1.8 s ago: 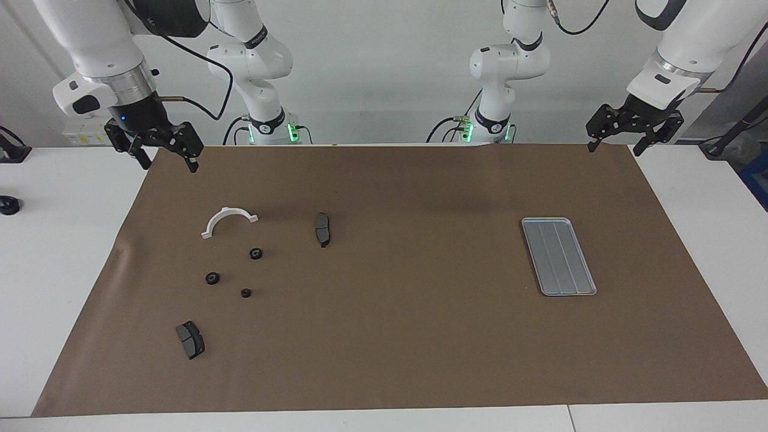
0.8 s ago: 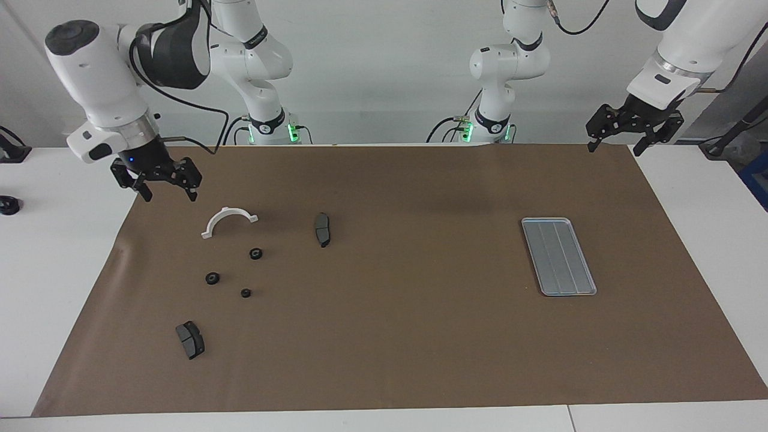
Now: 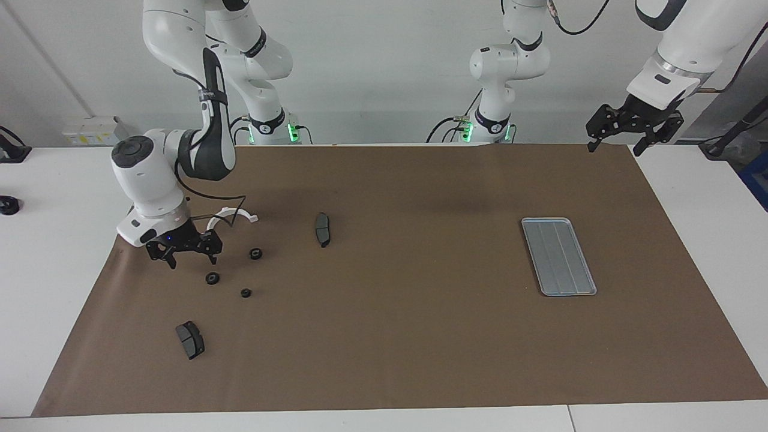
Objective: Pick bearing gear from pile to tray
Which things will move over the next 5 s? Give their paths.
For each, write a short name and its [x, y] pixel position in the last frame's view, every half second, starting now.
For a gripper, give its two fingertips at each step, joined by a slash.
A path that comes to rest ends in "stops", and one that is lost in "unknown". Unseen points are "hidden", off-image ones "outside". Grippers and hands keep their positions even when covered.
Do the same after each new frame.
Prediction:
black bearing gear: [212, 278] [212, 278] [212, 278] [212, 278] [211, 278] [242, 267] [353, 242] [386, 255] [406, 264] stops
robot's left gripper: [594, 148]/[637, 151] [594, 148]/[636, 151] [594, 148]/[636, 151] [594, 148]/[636, 151] [594, 148]/[636, 151] [594, 148]/[636, 151] [594, 148]/[636, 151] [596, 147]/[638, 150] [577, 160]/[619, 162] [527, 196]/[568, 199] [456, 233]/[494, 238]
robot's right gripper: [179, 270]/[216, 266] [186, 278]/[221, 275] [198, 281]/[221, 279] [202, 284]/[216, 283] [203, 285]/[215, 284] [241, 263]/[254, 263] [351, 244]/[364, 246] [393, 260]/[405, 262] [391, 264]/[414, 269] [312, 261]/[347, 271] [246, 256]/[282, 255]

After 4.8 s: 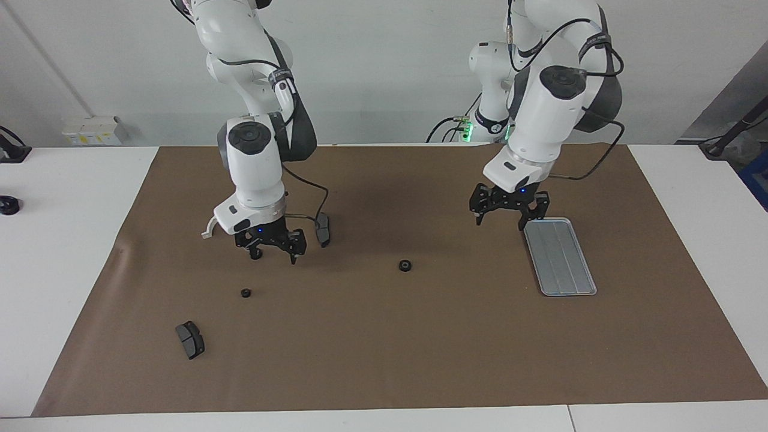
black bearing gear: [406, 265] [406, 265] [406, 265] [406, 265] [406, 265] [406, 265] [409, 266] [459, 252] [512, 242] [542, 237] [555, 235]
black bearing gear: [256, 253] [256, 253] [256, 253] [255, 253] [254, 253] [253, 254] [260, 249] [328, 254] [381, 261] [398, 269] [402, 274]
robot's left gripper: [478, 225]/[517, 229] [425, 251]/[461, 256] [395, 264]/[428, 268] [395, 267]/[427, 271] [392, 265]/[421, 270] [395, 266]/[417, 270] [402, 269]/[414, 271] [443, 253]/[456, 254] [523, 243]/[536, 244] [547, 239]/[560, 239] [552, 237]/[564, 236]
robot's right gripper: [254, 257]/[290, 261] [240, 258]/[274, 251] [240, 254]/[267, 248] [243, 255]/[265, 250] [249, 256]/[261, 254] [247, 257]/[260, 255] [252, 250]/[265, 250] [319, 252]/[332, 253] [388, 266]/[401, 267] [393, 271]/[414, 274] [326, 273]/[361, 280]

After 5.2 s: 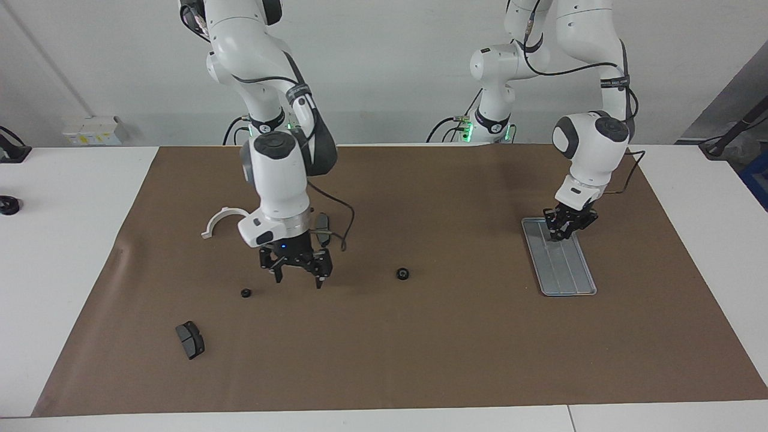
black bearing gear: [402, 274] [402, 274] [402, 274] [402, 274] [402, 274] [402, 274] [402, 274] [403, 274] [411, 274] [477, 267] [540, 259]
small black bearing gear: [246, 293] [246, 293] [246, 293] [246, 293] [246, 293] [245, 292] [245, 292] [245, 279] [255, 273] [322, 266] [385, 260]
robot's left gripper: [555, 237]/[567, 237] [547, 237]/[580, 239] [511, 241]/[548, 247] [448, 244]/[485, 253] [402, 263]/[435, 276] [392, 272]/[423, 285] [391, 271]/[422, 283] [392, 272]/[413, 281] [408, 278]/[420, 282] [475, 263]/[488, 266] [544, 262]/[558, 262]
robot's right gripper: [281, 281]/[318, 286] [216, 291]/[254, 285] [225, 292]/[258, 284] [232, 299]/[253, 295] [234, 299]/[254, 295] [238, 298]/[250, 295] [240, 297]/[249, 295] [238, 278]/[248, 277] [255, 276]/[264, 275] [329, 269]/[338, 269] [386, 264]/[394, 264]

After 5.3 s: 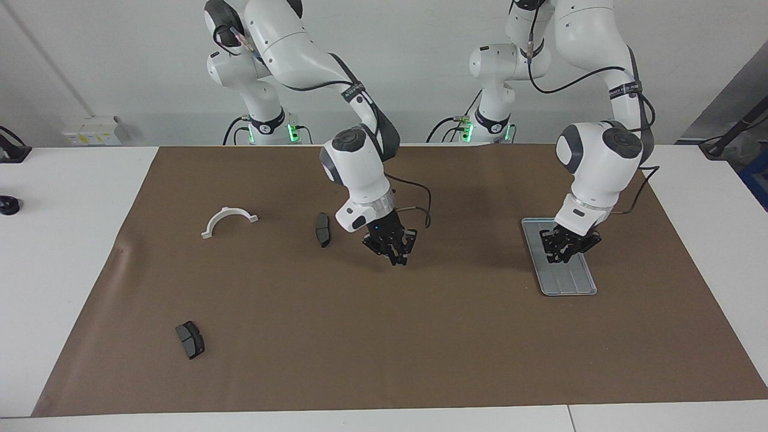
small black bearing gear: [400, 260] [400, 262] [401, 264] [401, 265] [401, 265] [401, 265] [401, 265] [401, 265] [406, 265] [442, 262] [508, 245]
robot's left gripper: [557, 260]/[569, 260] [553, 263]/[566, 262] [536, 263]/[571, 263] [476, 258]/[514, 265] [419, 263]/[453, 274] [397, 266]/[428, 279] [395, 266]/[425, 278] [388, 262]/[418, 274] [399, 271]/[407, 274] [437, 267]/[446, 269] [505, 247]/[514, 248]
robot's right gripper: [401, 265]/[409, 265] [389, 266]/[416, 265] [331, 273]/[365, 277] [248, 253]/[284, 259] [191, 222]/[228, 229] [162, 178]/[203, 183] [144, 161]/[185, 165] [142, 157]/[183, 162] [147, 157]/[189, 162] stops

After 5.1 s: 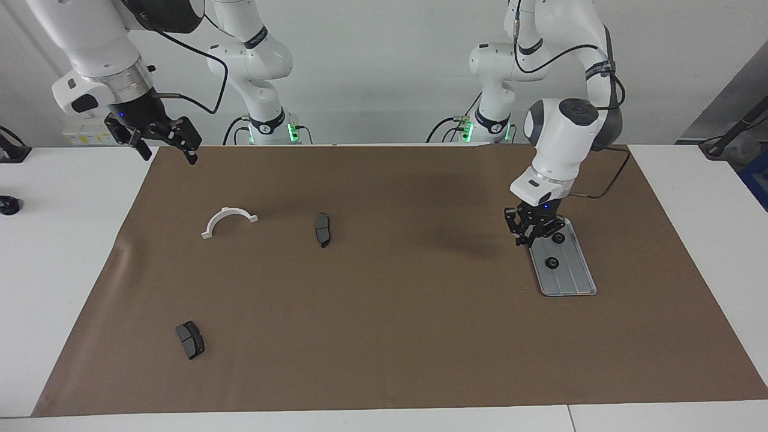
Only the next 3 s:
small black bearing gear: [523, 241] [538, 237] stops
robot's left gripper: [520, 244]/[529, 245] [534, 240]/[543, 241] [541, 236]/[549, 237] [533, 233]/[555, 235] [544, 226]/[580, 230] [569, 200]/[611, 205] [571, 168]/[613, 173]

